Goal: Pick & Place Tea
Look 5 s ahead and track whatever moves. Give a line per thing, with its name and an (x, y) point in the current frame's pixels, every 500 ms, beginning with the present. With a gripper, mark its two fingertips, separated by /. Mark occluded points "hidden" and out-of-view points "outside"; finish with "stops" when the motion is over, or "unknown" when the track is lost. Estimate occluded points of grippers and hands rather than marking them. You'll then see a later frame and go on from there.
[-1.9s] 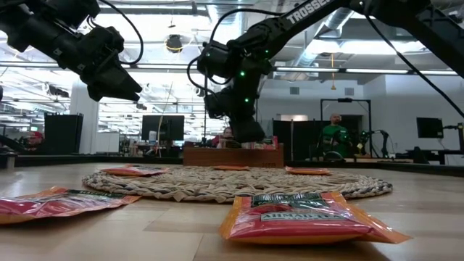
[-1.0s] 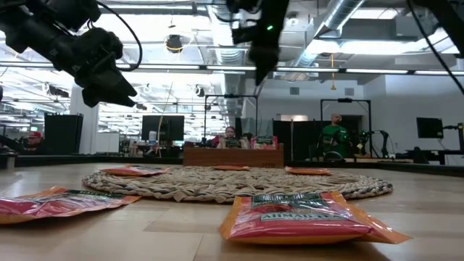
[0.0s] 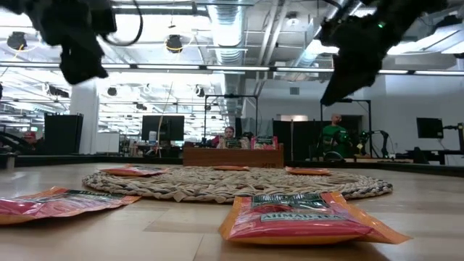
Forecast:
robot's left gripper: (108, 75)/(103, 55) (33, 86)/(27, 67) outside outside outside outside outside outside outside outside outside
robot's right gripper: (323, 102)/(324, 104) (333, 86)/(335, 88) (352, 38)/(353, 42) (367, 52)/(367, 56) (356, 56)/(358, 61) (337, 44)/(337, 48) (337, 34)/(335, 40) (349, 29)/(346, 35) (363, 16)/(359, 22) (368, 22)/(364, 29) (368, 23)/(364, 30)

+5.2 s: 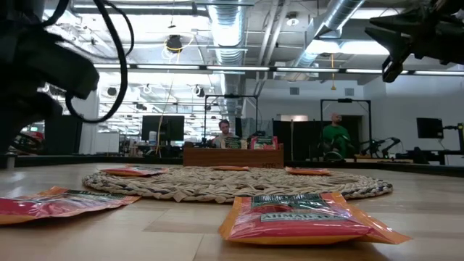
beige tea packet: hidden hidden hidden (1, 158) (34, 109) (86, 65) (155, 80) (200, 97) (225, 110) (233, 122) (233, 135)
robot's left gripper: outside outside outside outside outside (93, 46)/(93, 46) (160, 63)/(160, 63) (202, 80)/(202, 80) (230, 100)/(230, 100) (233, 107)/(233, 107) (231, 120)/(231, 120)

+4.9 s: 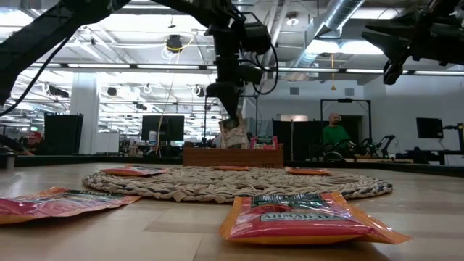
beige tea packet: (233, 133) (233, 141) (234, 148) stops
robot's left gripper: (233, 117)/(233, 118) (232, 124)/(232, 124) (233, 135)/(233, 135) (235, 135)/(235, 135) (236, 132)/(233, 135) (227, 95)/(227, 96) (213, 52)/(213, 41) (204, 104)/(205, 91) (177, 104)/(177, 91) (143, 91)/(142, 77) (115, 65)/(111, 51)
robot's right gripper: (364, 28)/(361, 34) (363, 31)/(361, 37) (364, 31)/(361, 38) (364, 31)/(361, 38) (364, 31)/(361, 38) (364, 31)/(361, 37) (364, 30)/(361, 37) (363, 31)/(361, 38) (359, 45)/(357, 53) (334, 55)/(333, 61) (309, 105)/(310, 109)

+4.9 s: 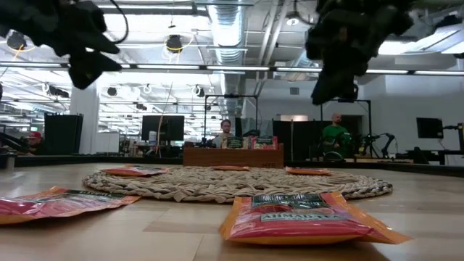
robot's left gripper: (123, 66)/(119, 52) (103, 60)/(98, 45) stops
robot's right gripper: (314, 95)/(315, 100) (307, 132)/(307, 135) (309, 151)/(310, 153) (304, 150)/(304, 152) (305, 161)/(306, 162) (301, 171)/(302, 172) (305, 172)/(305, 172) (306, 172)/(306, 172) (295, 155)/(295, 155) (301, 154)/(302, 156) (305, 163)/(306, 165)

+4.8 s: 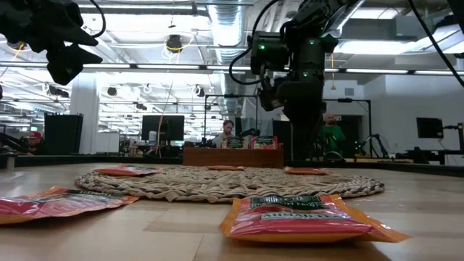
red and orange tea packet: (304, 171) (306, 169) (309, 166) (314, 143) (267, 77) (213, 70) (202, 77) (200, 83) (199, 78) (198, 47) (197, 47)
red and orange tea packet: (55, 204) (52, 205) (48, 205) (44, 205) stops
robot's left gripper: (103, 59)/(98, 45) (102, 58)/(97, 43) (102, 57)/(97, 42) (102, 57)/(97, 42) (103, 57)/(98, 42) (104, 56)/(99, 40) (105, 56)/(100, 41) (105, 57)/(100, 42) (122, 43)/(118, 28) (155, 46)/(154, 32) (163, 50)/(163, 31)
robot's right gripper: (301, 155)/(303, 157) (312, 181)/(313, 182) (311, 181)/(311, 181) (312, 151)/(312, 151) (272, 75)/(272, 75) (211, 56)/(211, 56) (198, 91)/(198, 91) (207, 110)/(207, 110) (200, 67)/(200, 67) (201, 41)/(201, 41) (200, 39)/(200, 39)

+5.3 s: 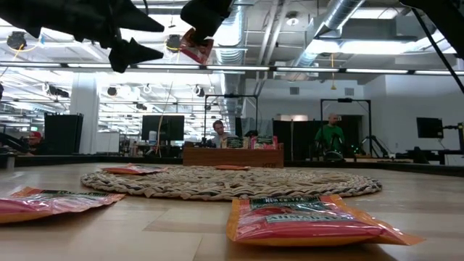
red and orange tea packet: (196, 47) (198, 49) (199, 51) (200, 53) (197, 51) (194, 50) (195, 57) (200, 75) (205, 93) (206, 105) (207, 117)
robot's left gripper: (164, 53)/(165, 29) (179, 52)/(185, 29) (188, 54)/(198, 39) (188, 50)/(197, 39) (189, 51)/(196, 43) (194, 45)/(194, 43) (193, 47)/(193, 47) (195, 63)/(195, 63) (208, 87)/(208, 87) (209, 109)/(209, 109) (208, 122)/(208, 122)
robot's right gripper: (198, 40)/(198, 40) (198, 39)/(198, 39) (201, 42)/(201, 42) (206, 46)/(206, 46) (198, 38)/(198, 38) (198, 39)/(198, 39) (199, 41)/(199, 40) (238, 44)/(240, 38) (266, 60)/(269, 56) (283, 40)/(288, 39) (301, 38)/(307, 39)

